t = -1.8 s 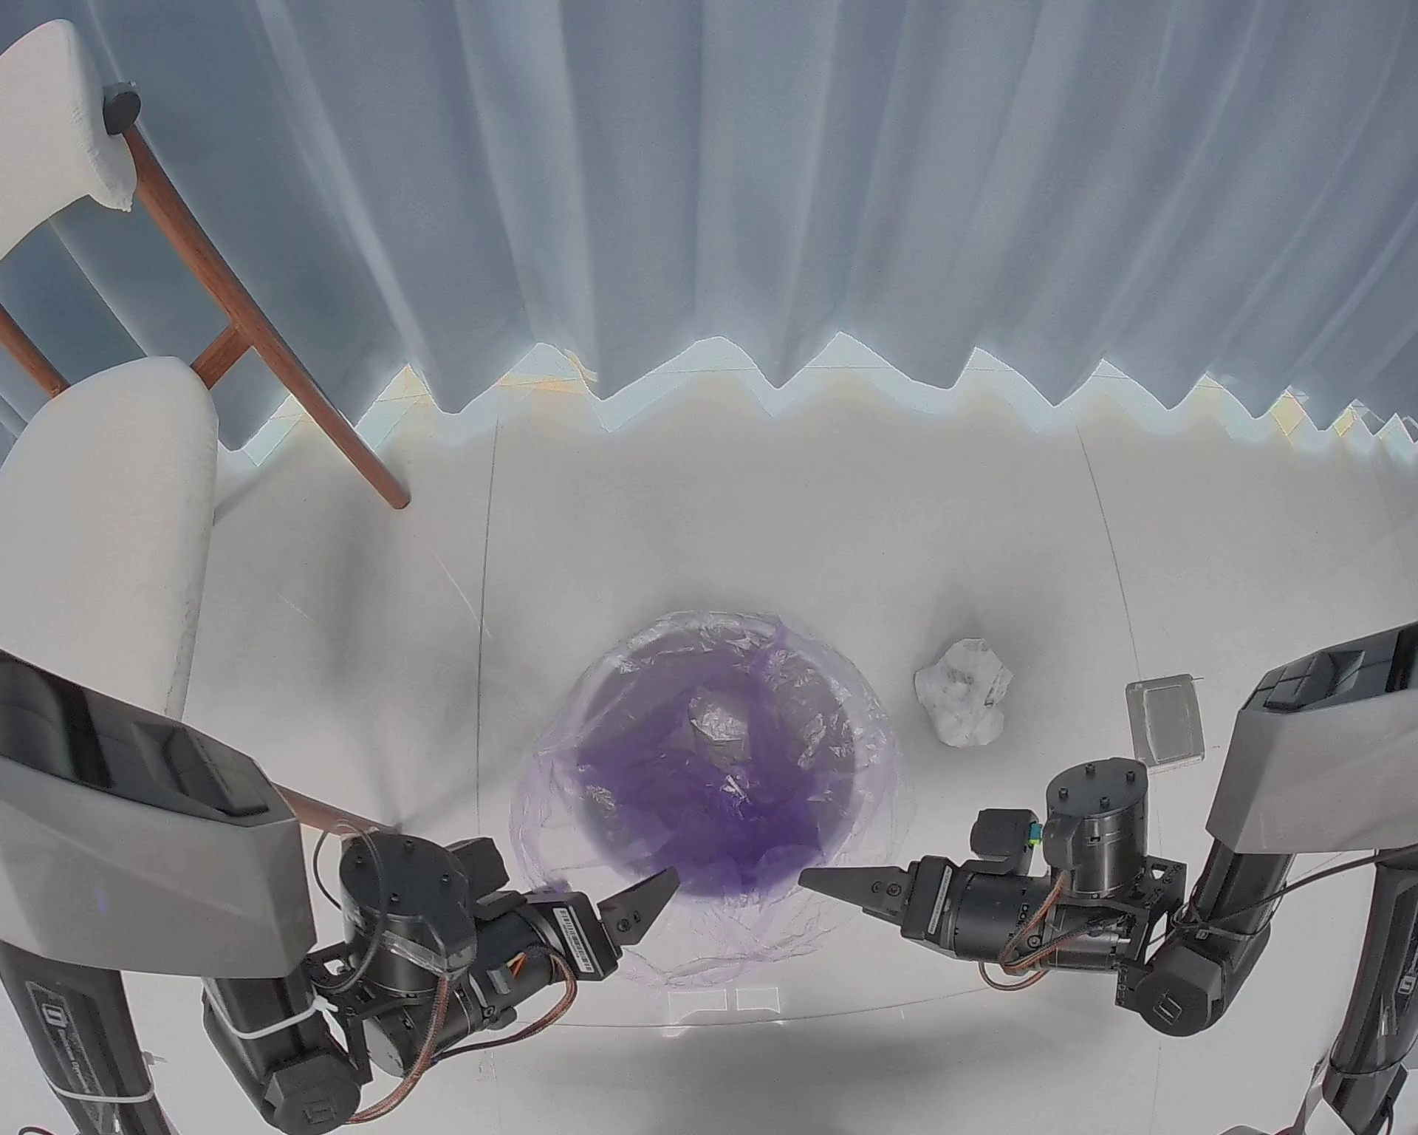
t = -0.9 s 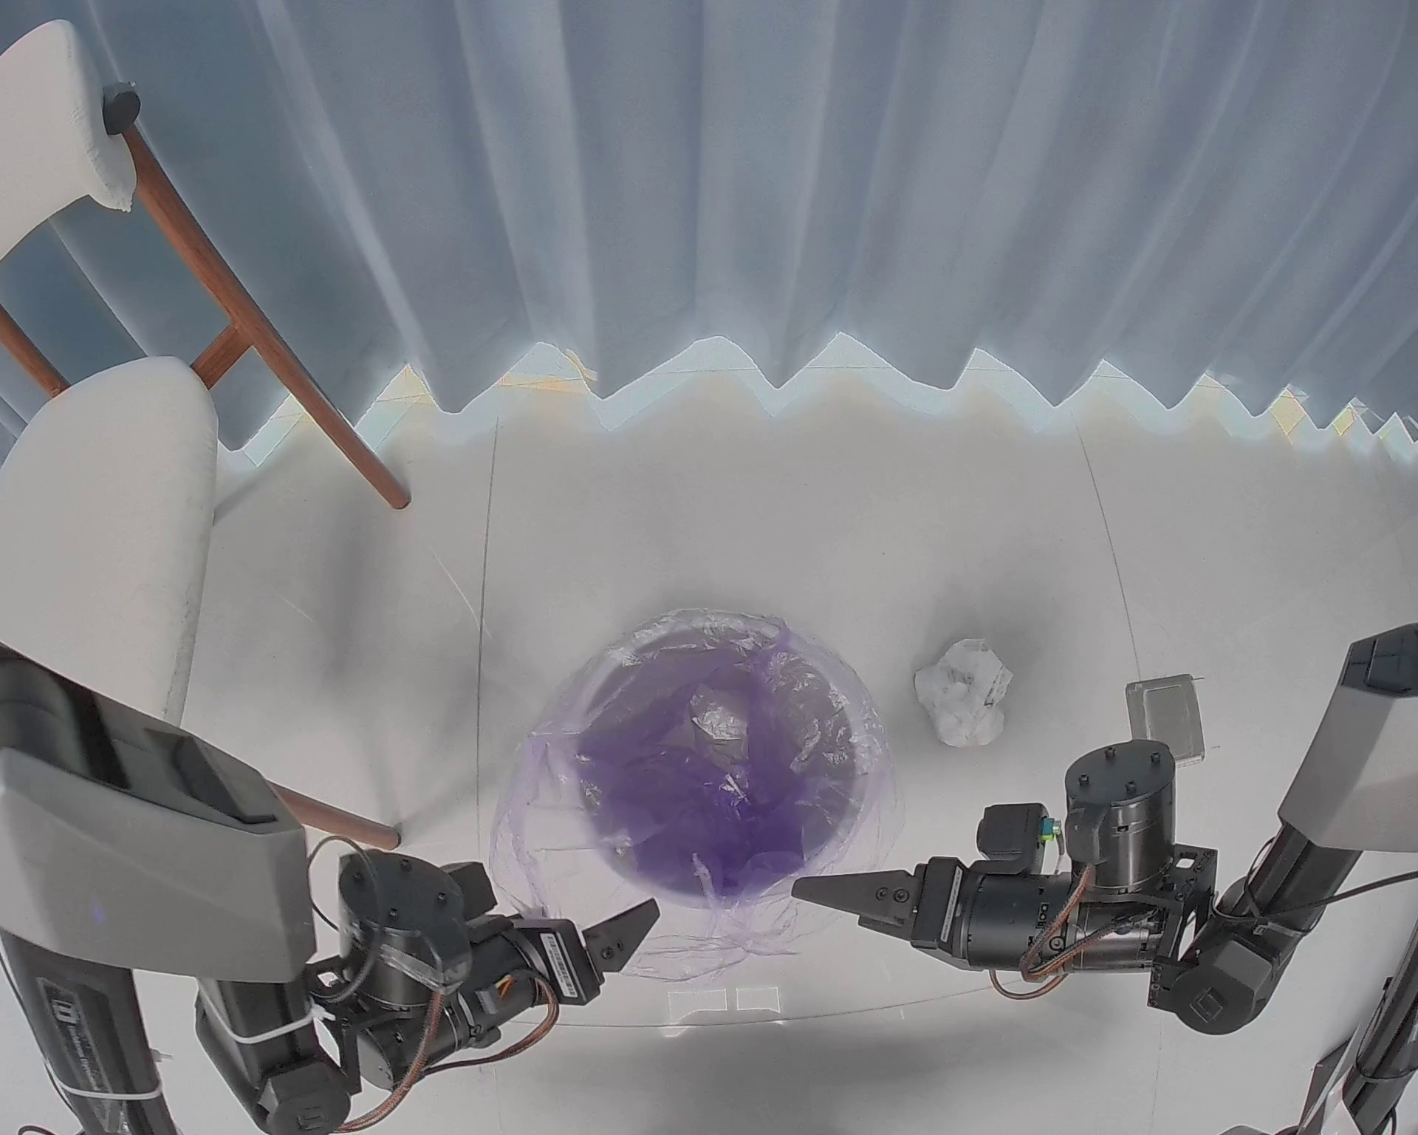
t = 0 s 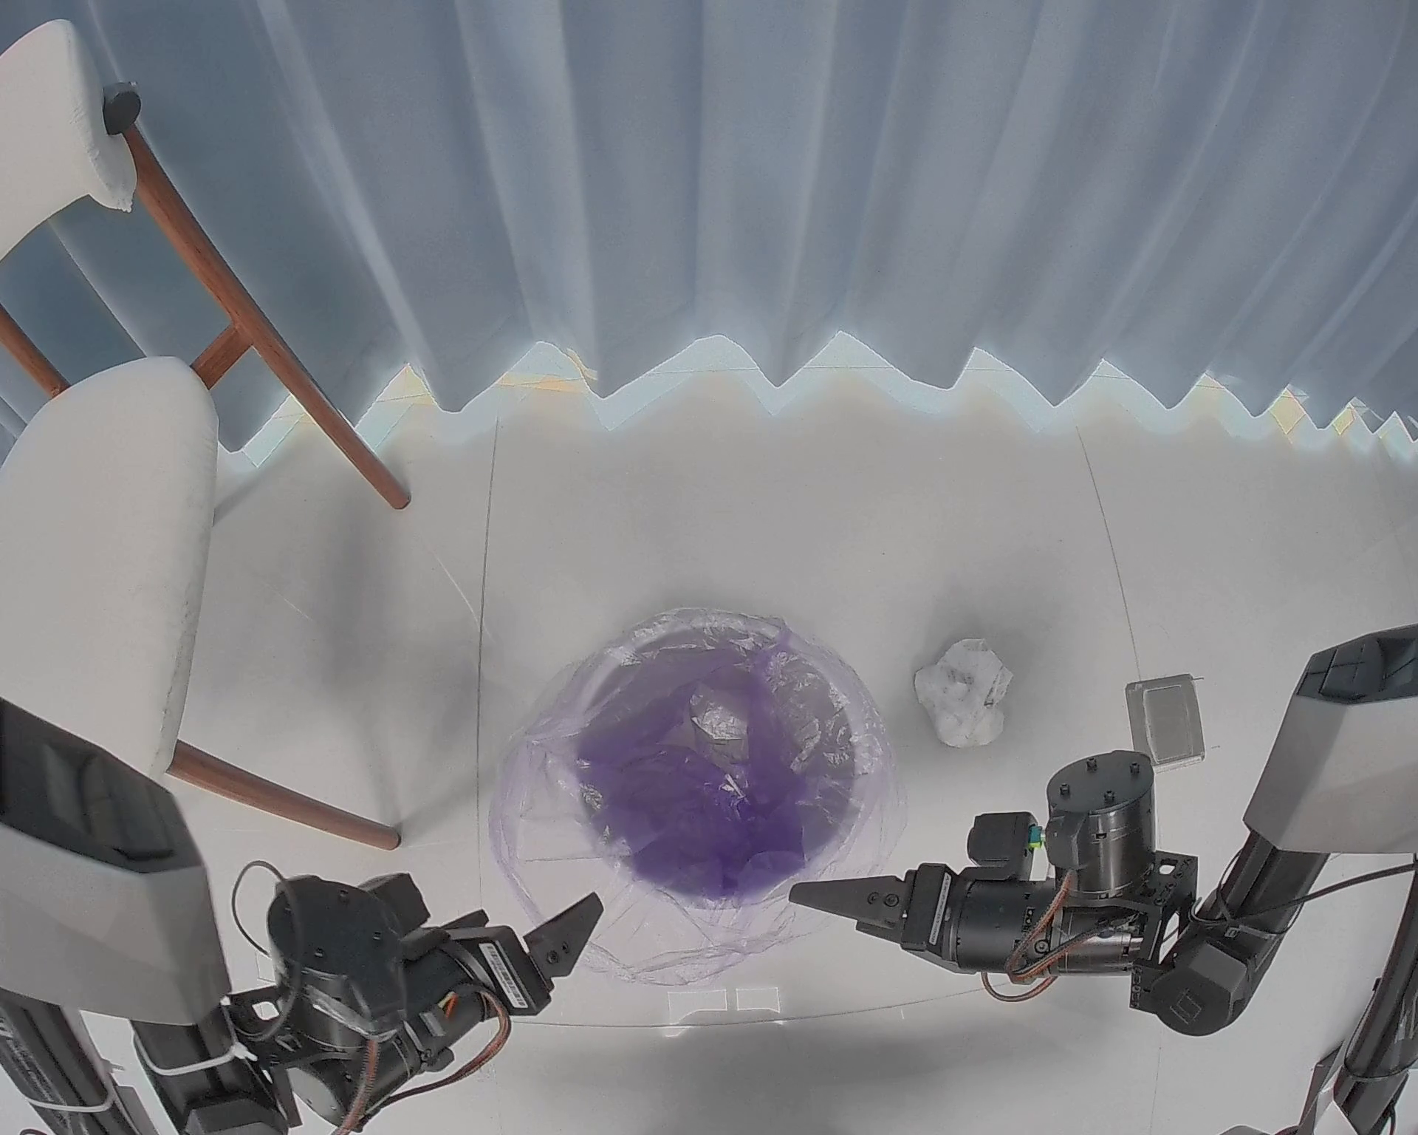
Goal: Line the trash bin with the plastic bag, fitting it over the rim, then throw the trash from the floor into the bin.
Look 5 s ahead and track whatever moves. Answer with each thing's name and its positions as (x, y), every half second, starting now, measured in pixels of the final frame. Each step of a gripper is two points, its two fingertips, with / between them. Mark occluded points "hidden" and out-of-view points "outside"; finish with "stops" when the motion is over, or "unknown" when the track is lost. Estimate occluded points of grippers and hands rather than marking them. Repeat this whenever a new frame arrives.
robot's left gripper: (486, 916)/(592, 901) (428, 786)/(467, 732) (446, 798)/(407, 693) (523, 778)/(557, 731) (648, 688)/(718, 639) (700, 690)/(769, 645) (703, 742)/(773, 704) (664, 836)/(734, 802) (648, 879)/(718, 846) (625, 907)/(697, 877) (630, 891)/(705, 864)
robot's right gripper: (800, 899)/(866, 929) (796, 894)/(859, 924) (802, 860)/(854, 902) (814, 872)/(852, 912) (831, 887)/(863, 929) (829, 896)/(863, 937) (825, 903)/(860, 943) stops

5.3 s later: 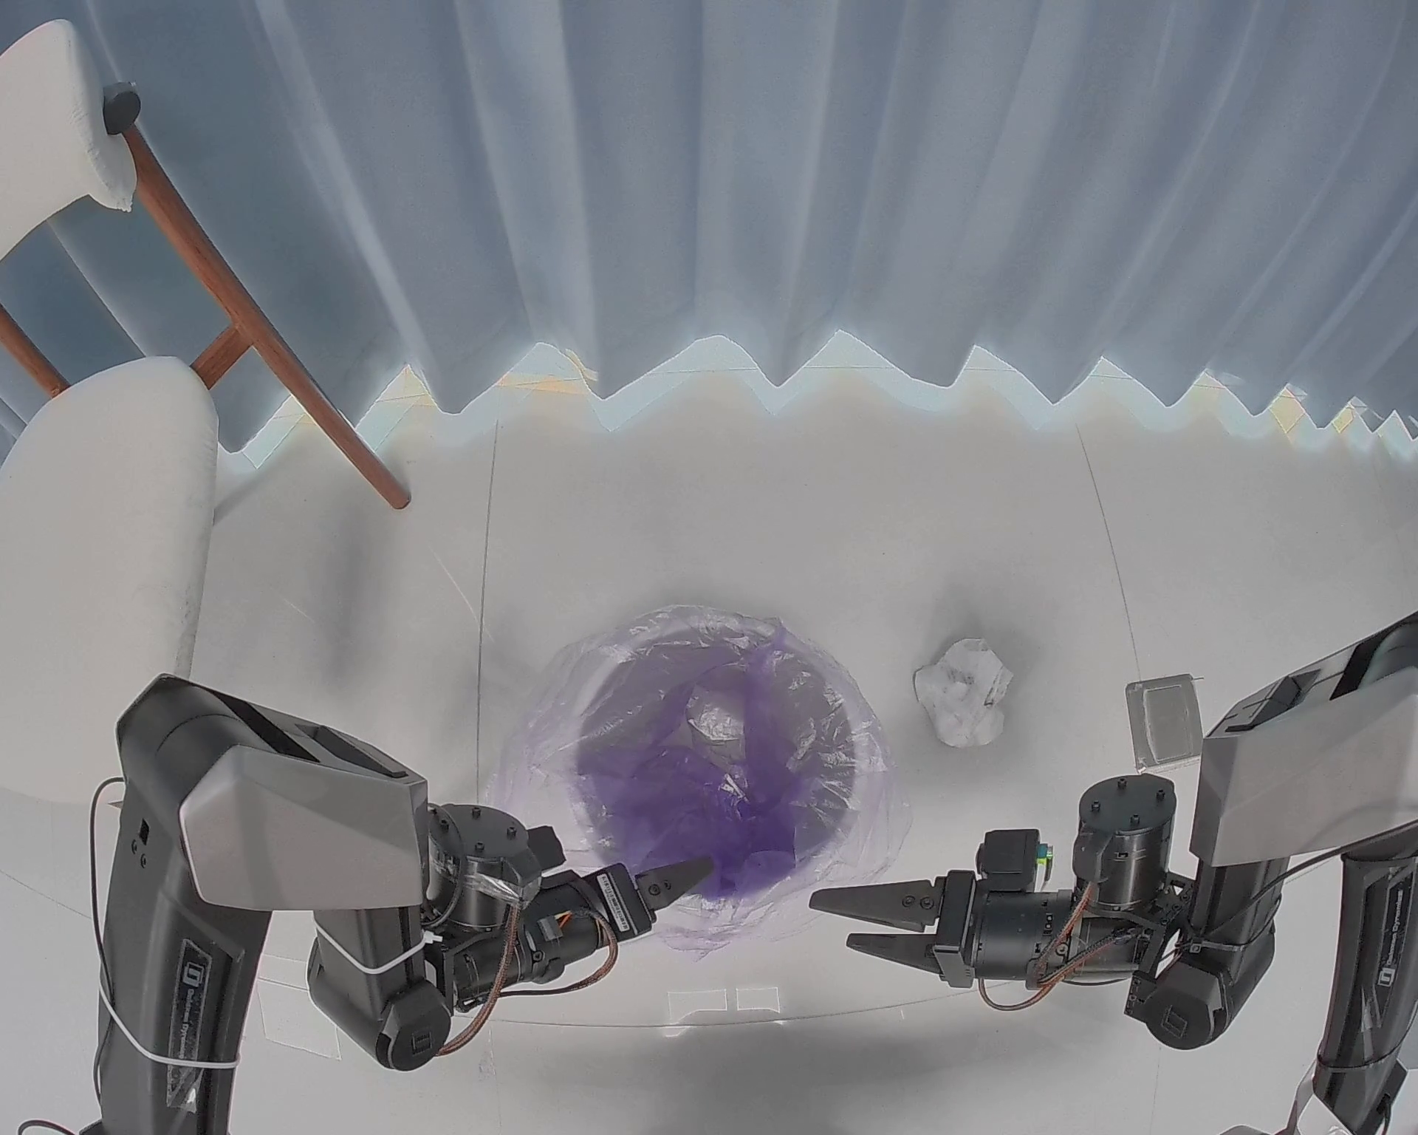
round trash bin: (718, 760) (718, 760) (718, 760) (718, 760) (723, 756) (735, 747) (748, 737) (750, 736) (735, 749) (741, 747) (749, 743)
robot's left gripper: (633, 894)/(707, 865) (636, 899)/(712, 871) (621, 862)/(695, 843) (551, 771)/(609, 801) (530, 762)/(585, 801) (529, 772)/(583, 811) (529, 775)/(584, 815) (528, 777)/(584, 817) (530, 783)/(585, 825) stops
robot's right gripper: (820, 909)/(858, 948) (821, 905)/(858, 945) (863, 833)/(894, 893) (921, 694)/(965, 753) (886, 693)/(935, 723) (851, 729)/(902, 746) (878, 734)/(884, 736) (883, 712)/(890, 716) (869, 739)/(876, 739) (857, 741)/(882, 748) (866, 728)/(912, 746)

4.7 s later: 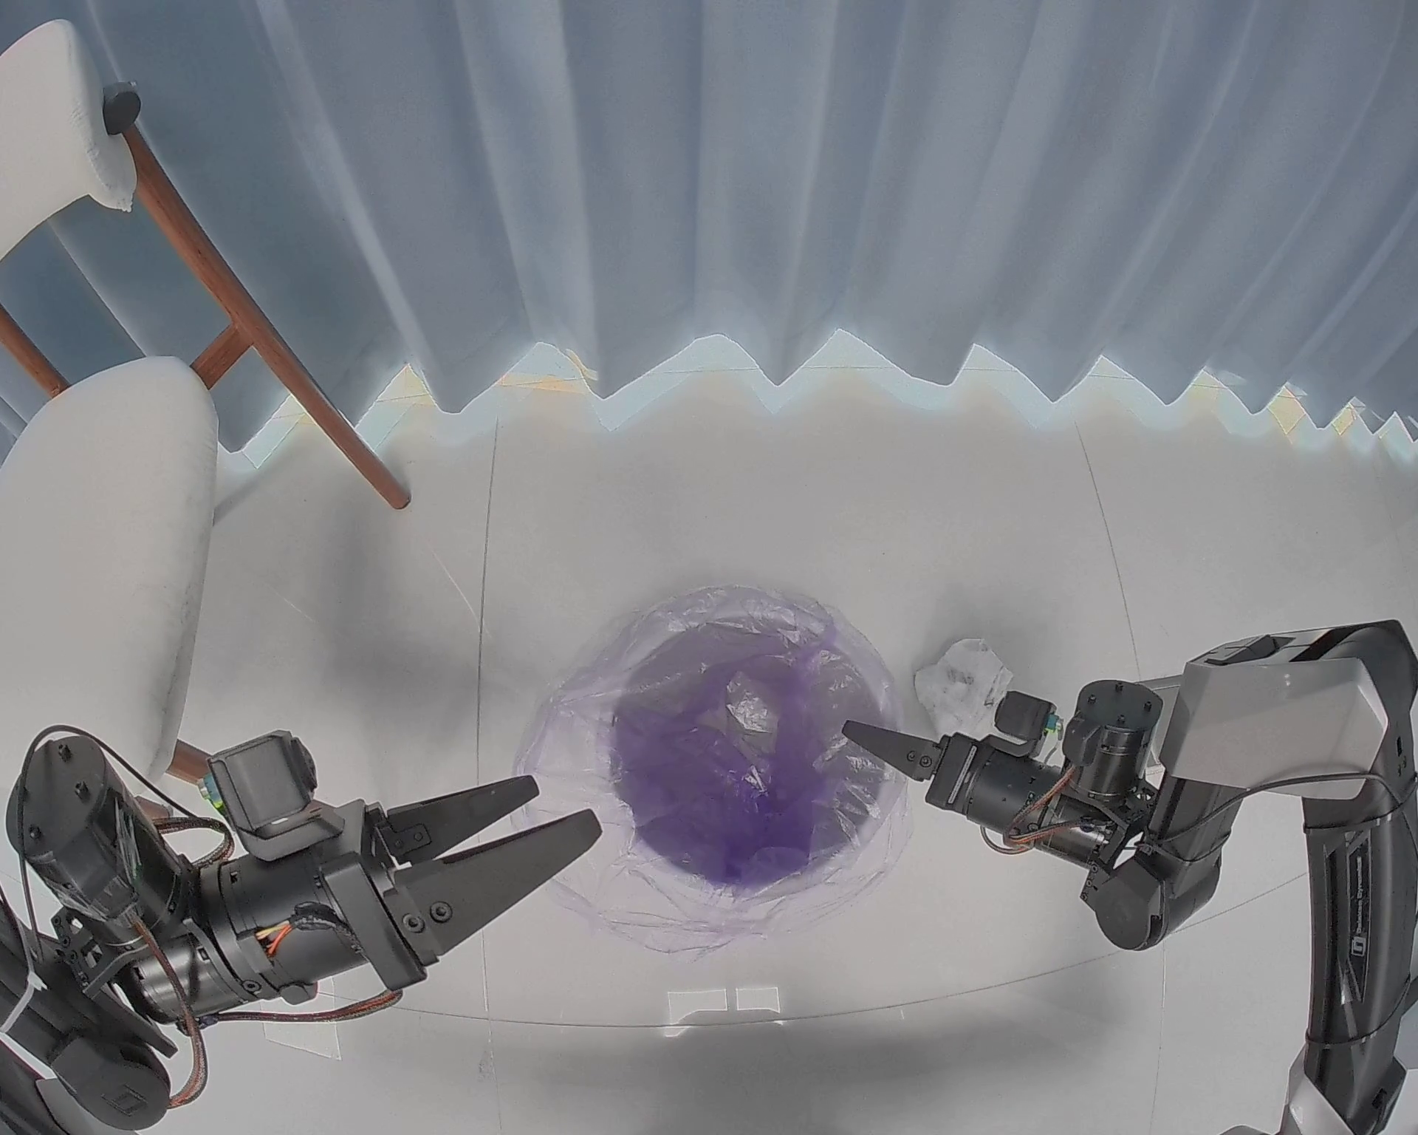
robot's left gripper: (531, 786)/(587, 828) (530, 787)/(586, 828) (529, 786)/(585, 828) (529, 787)/(586, 829) (530, 790)/(587, 832) (559, 838)/(626, 872) (586, 895)/(662, 926) (588, 944)/(666, 949) (569, 926)/(637, 900) (587, 907)/(596, 903) (581, 952)/(585, 951)
robot's right gripper: (851, 733)/(898, 749) (880, 735)/(908, 748) (898, 744)/(901, 746) (900, 767)/(903, 768) (900, 750)/(941, 790) (920, 733)/(954, 788) (905, 773)/(944, 821) (901, 797)/(943, 842) (894, 814)/(938, 856) stops

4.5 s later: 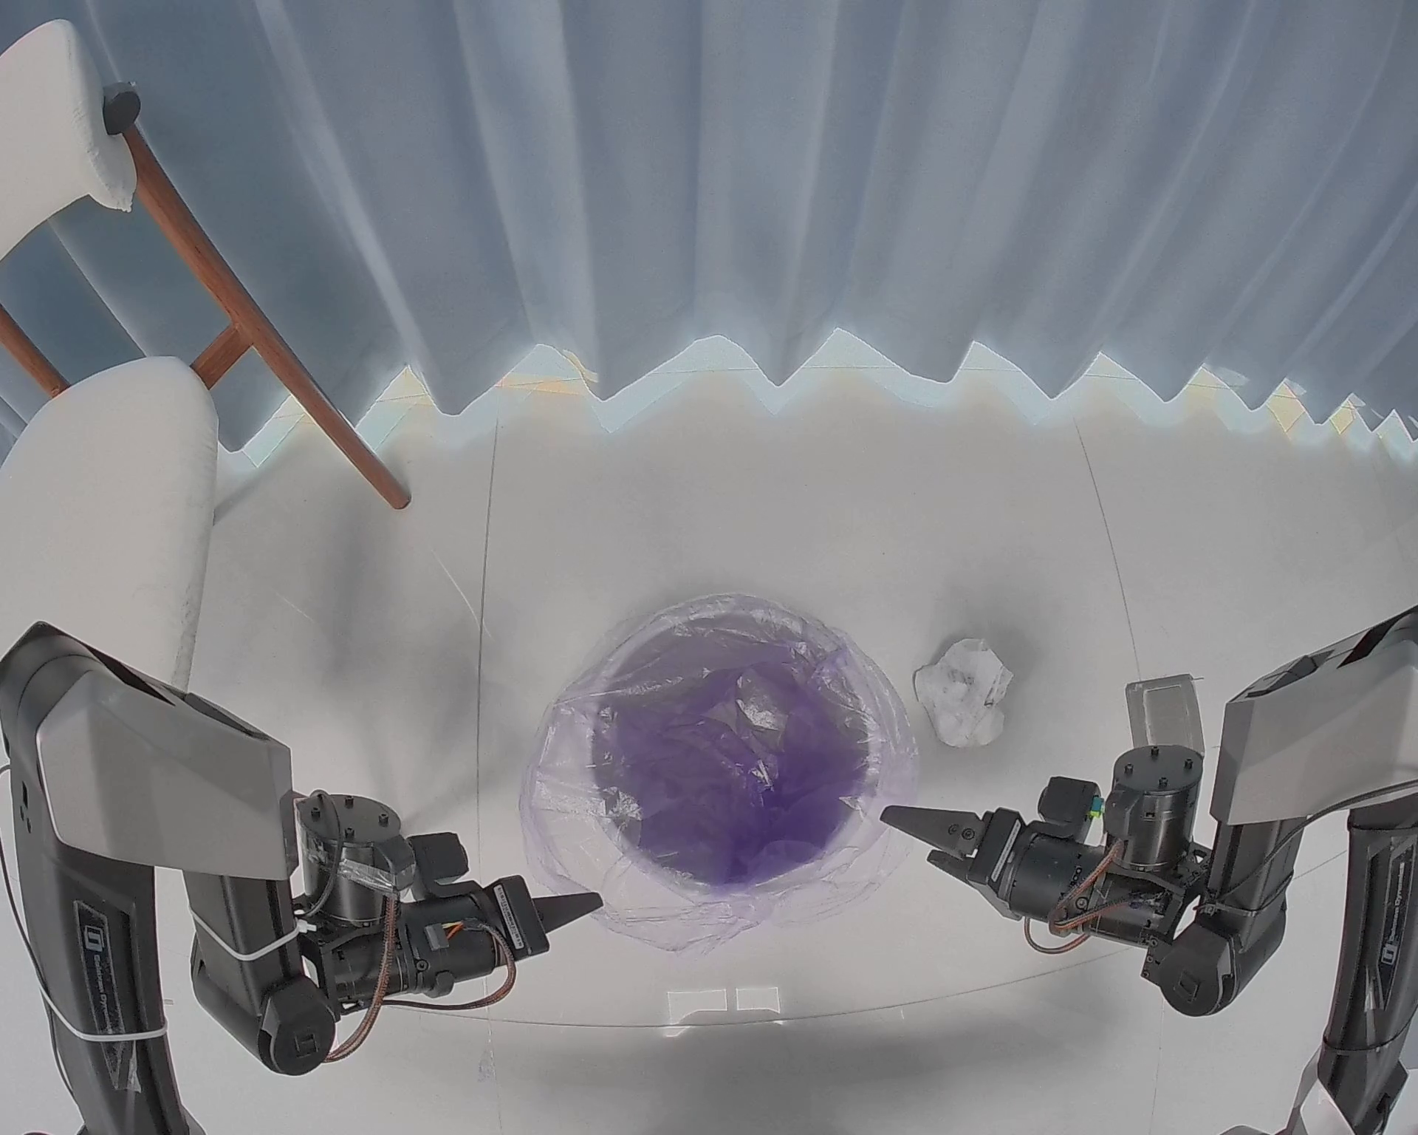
robot's left gripper: (587, 907)/(596, 903) (581, 952)/(585, 951) (564, 968)/(568, 968) (569, 952)/(573, 952) (583, 937)/(587, 937) (585, 934)/(589, 934) (582, 949)/(586, 949) (573, 974)/(577, 974) (553, 979)/(592, 980) (526, 920)/(619, 918) (449, 747)/(524, 722)
robot's right gripper: (890, 823)/(936, 864) (890, 824)/(936, 866) (889, 825)/(935, 867) (796, 875)/(848, 917) (757, 849)/(823, 898) (791, 879)/(795, 881) (826, 900)/(831, 901) (823, 887)/(828, 888) (792, 882)/(857, 899) (774, 917)/(849, 932) (864, 826)/(912, 864)

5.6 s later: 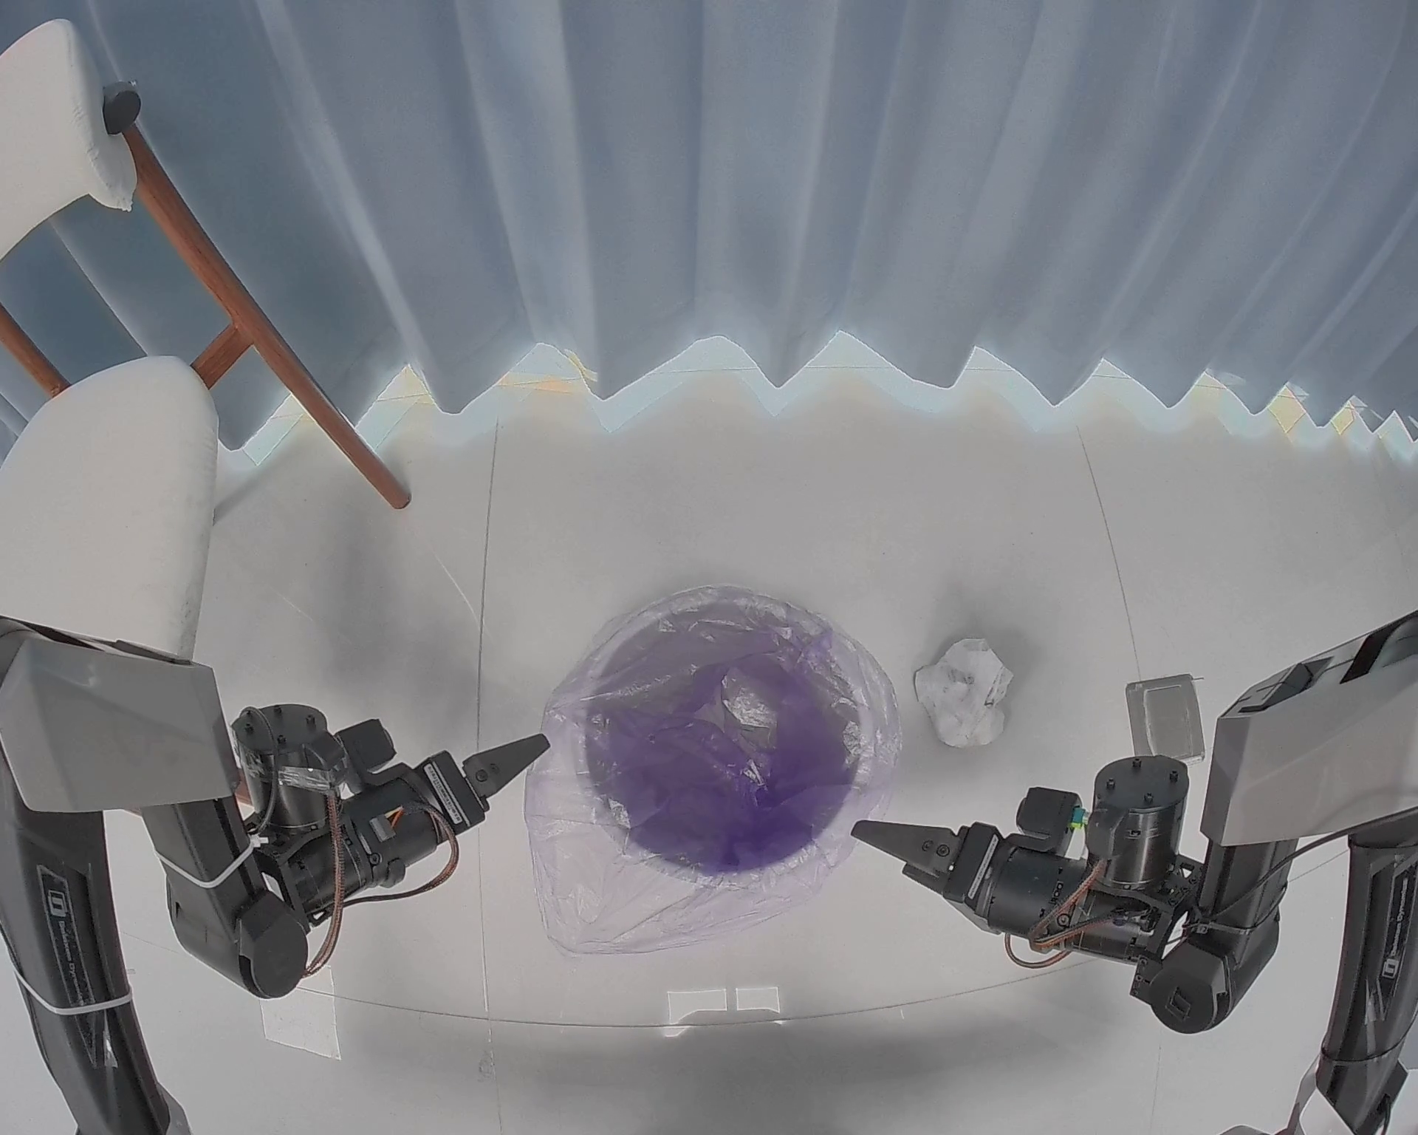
purple plastic bag: (709, 767) (709, 767) (710, 763) (711, 760) (711, 756) (699, 755) (687, 754) (677, 755) (672, 760) (667, 765) (662, 769)
round trash bin: (722, 736) (722, 736) (722, 735) (721, 734) (720, 734) (708, 733) (696, 732) (686, 733) (680, 738) (674, 743) (669, 747)
crumpled white paper: (964, 692) (964, 692) (964, 692) (964, 692) (964, 692) (955, 691) (946, 690) (939, 691) (934, 700) (930, 709) (931, 719)
robot's left gripper: (484, 783)/(544, 747) (527, 780)/(529, 778) (510, 775)/(513, 774) (516, 791)/(518, 790) (484, 786)/(544, 742) (453, 690)/(513, 645) (421, 579)/(476, 537) (331, 478)/(376, 447) (312, 462)/(356, 431) stops
robot's right gripper: (862, 838)/(912, 877) (860, 844)/(910, 882) (859, 847)/(910, 884) (856, 854)/(908, 891) (853, 856)/(906, 893) (867, 826)/(912, 875) (925, 773)/(978, 835) (928, 734)/(1002, 762) (914, 714)/(986, 732) (946, 737)/(950, 738) (955, 751)/(959, 753)

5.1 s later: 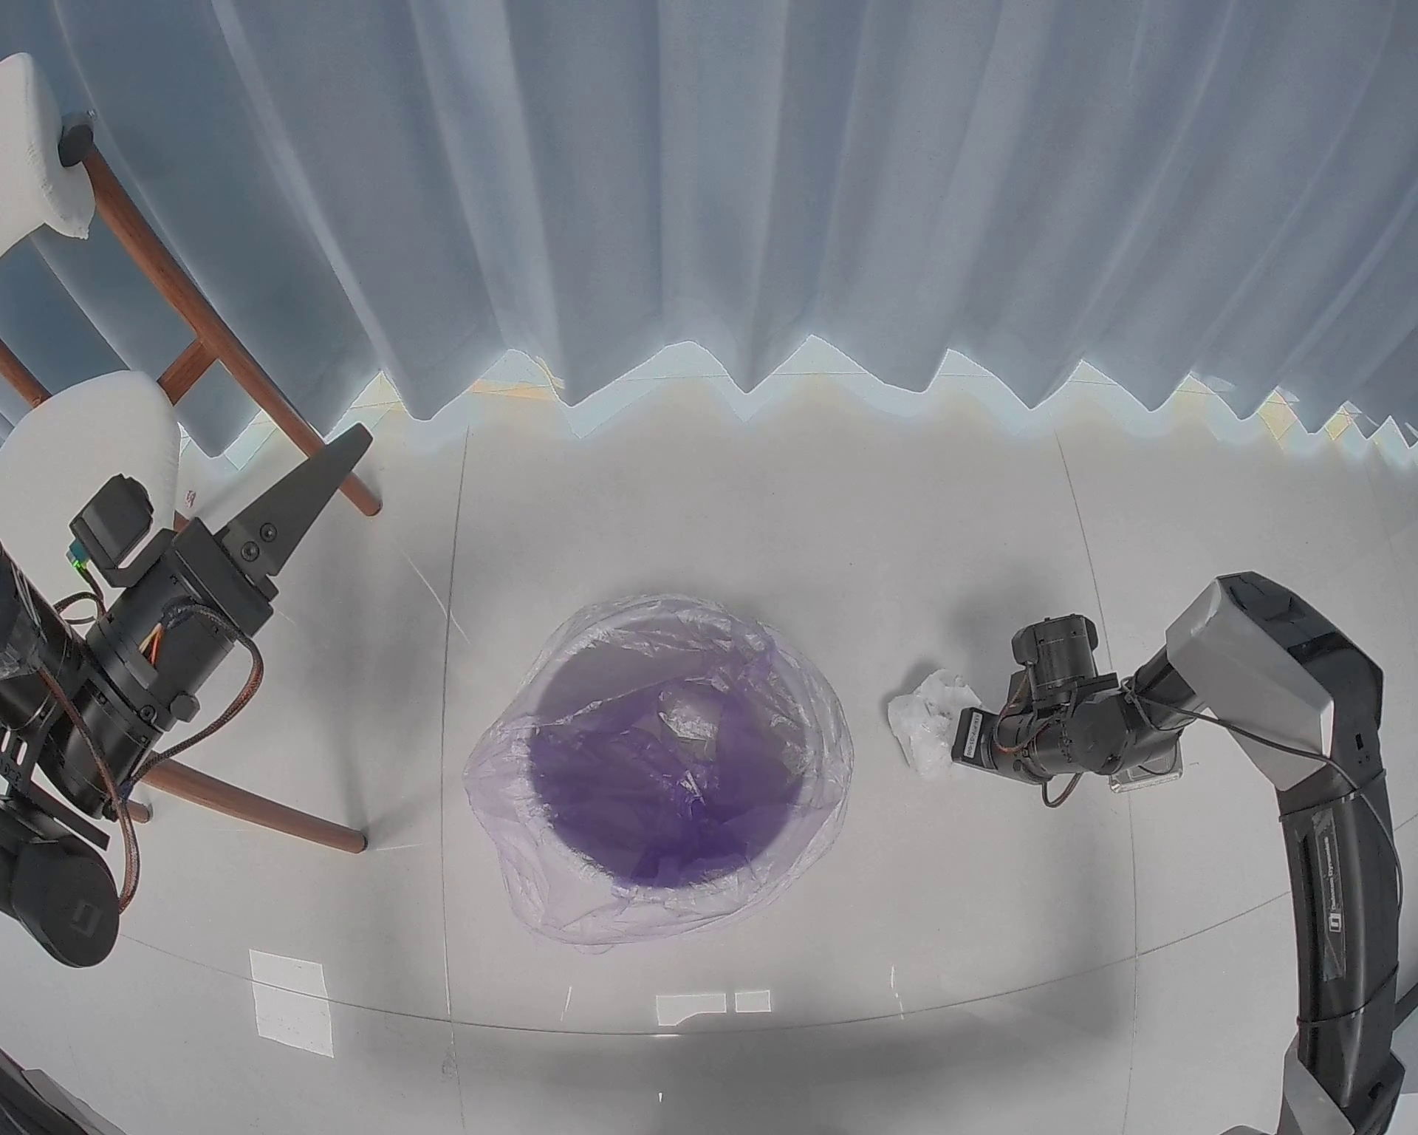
crumpled white paper: (935, 723) (909, 702) (852, 696) (751, 717) (685, 742) (679, 763) stops
robot's left gripper: (313, 466)/(358, 437) (316, 467)/(361, 439) (318, 478)/(370, 460) (327, 489)/(380, 474) (328, 490)/(380, 476) (328, 490)/(384, 480) (327, 490)/(383, 480) (316, 469)/(369, 460) (184, 409)/(223, 388) (47, 662)/(71, 689) (82, 911)/(159, 1008)
robot's right gripper: (958, 754)/(963, 756) (977, 735)/(983, 737) (887, 786)/(894, 786) (778, 789)/(785, 789) (708, 792)/(715, 792) (655, 794)/(752, 793) (669, 712)/(772, 718) (954, 669)/(1049, 676) (1264, 783)/(1328, 757) (1337, 860)/(1398, 828) (1314, 954)/(1384, 899)

